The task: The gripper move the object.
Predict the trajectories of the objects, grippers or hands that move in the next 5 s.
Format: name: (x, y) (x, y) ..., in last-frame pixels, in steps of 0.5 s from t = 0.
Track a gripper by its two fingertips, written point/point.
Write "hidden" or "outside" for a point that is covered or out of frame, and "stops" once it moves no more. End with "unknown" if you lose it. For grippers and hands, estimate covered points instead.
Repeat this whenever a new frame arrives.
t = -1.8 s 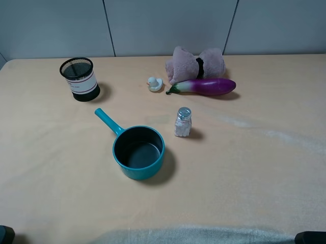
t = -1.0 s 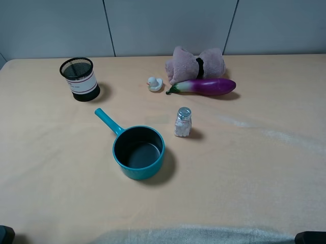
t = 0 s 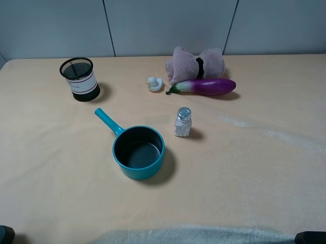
black robot gripper: outside outside outside (274, 135)/(272, 128) (247, 137)/(244, 130) (219, 139)/(215, 132) (190, 148)/(185, 140) (167, 160)/(156, 146) (169, 151)/(151, 128) (186, 128)/(173, 107) (188, 124)/(180, 104)

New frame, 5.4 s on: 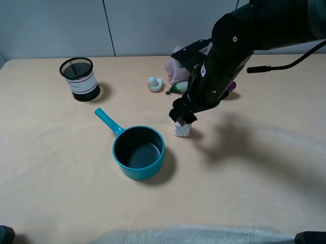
glass salt shaker with metal cap: (183, 122) (183, 122) (183, 122) (183, 122) (183, 122) (187, 122) (189, 124) (190, 124) (191, 124) (192, 123) (189, 106)
black robot gripper: (186, 125)/(178, 105) (184, 125)/(177, 107) (183, 128)/(178, 110) (181, 129)/(177, 111) (179, 129)/(176, 111) (180, 126)/(180, 110) (182, 129)/(184, 113) (183, 130)/(187, 114) (185, 130)/(190, 116) (187, 130)/(193, 117) (183, 113)/(190, 100)

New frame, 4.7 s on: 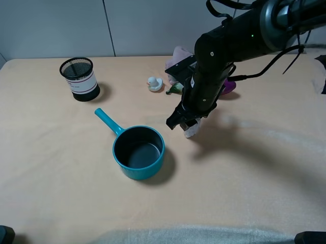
glass salt shaker with metal cap: (193, 123) (187, 97) (180, 67) (177, 59) (153, 72) (110, 103) (79, 135) (69, 151) (75, 151) (83, 158) (86, 159)
black robot gripper: (188, 129)/(194, 116) (180, 104)/(188, 90) (173, 73)/(183, 60) (170, 64)/(181, 51) (145, 78)/(156, 64) (101, 108)/(114, 93) (68, 145)/(84, 126) (58, 162)/(74, 141) (65, 161)/(80, 141) (74, 169)/(87, 149) (78, 169)/(90, 149)

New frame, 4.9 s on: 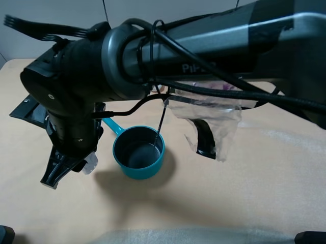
glass salt shaker with metal cap: (86, 160) (91, 156) (91, 154) (91, 153) (93, 154) (96, 155) (97, 157) stops
black robot gripper: (77, 170)/(89, 150) (84, 166)/(94, 147) (85, 163)/(94, 145) (84, 163)/(94, 144) (87, 163)/(96, 145) (89, 165)/(99, 145) (87, 169)/(103, 138) (85, 173)/(107, 131) (83, 165)/(109, 117) (94, 140)/(124, 94) (122, 97)/(156, 58)

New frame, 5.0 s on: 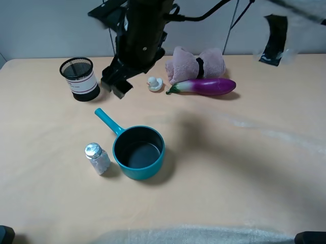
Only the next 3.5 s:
black robot gripper: (122, 97)/(156, 58) (183, 60)/(193, 44) (251, 36)/(248, 31) (293, 29)/(290, 25) outside outside outside outside

